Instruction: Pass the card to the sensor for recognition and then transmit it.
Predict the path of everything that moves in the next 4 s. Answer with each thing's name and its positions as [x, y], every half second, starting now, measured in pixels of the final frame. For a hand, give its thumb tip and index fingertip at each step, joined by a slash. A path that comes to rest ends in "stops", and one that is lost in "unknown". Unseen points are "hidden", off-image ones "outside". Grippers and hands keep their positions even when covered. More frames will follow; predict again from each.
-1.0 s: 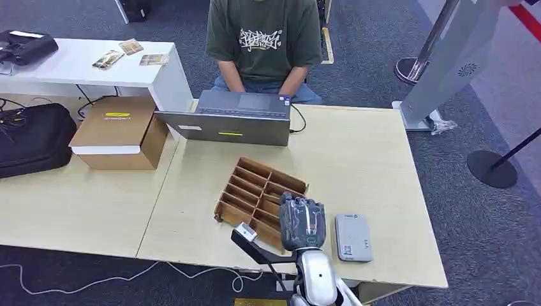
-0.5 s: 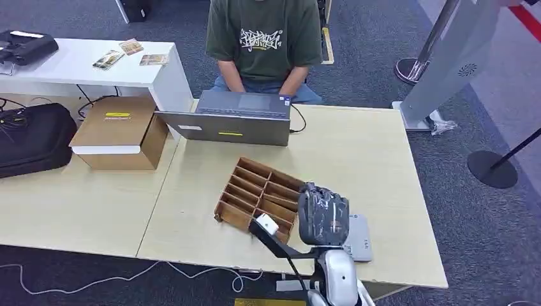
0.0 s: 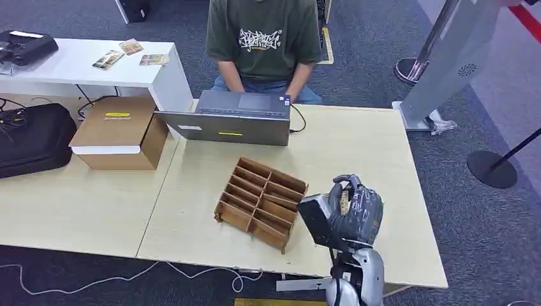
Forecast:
yellow-brown printed card: [342, 205] [358, 200] [391, 193] [396, 172] [392, 119] [363, 68] [344, 53] [295, 53] [243, 48]
five-fingered robot hand: [344, 193]/[336, 181] [372, 196]/[375, 183] [405, 193]/[413, 183] [409, 172]/[417, 162] [406, 118]/[416, 108] [379, 63]/[384, 51] [362, 45]/[360, 36] [363, 39]/[370, 24] [369, 30]/[388, 8]
human hand on the right: outside [308, 87]/[305, 97] [319, 115]/[315, 123] [327, 129]/[324, 135] [333, 114]/[324, 122] [344, 74]/[326, 88] [335, 54]/[331, 69] [294, 52]/[290, 60] [247, 46]/[242, 52]

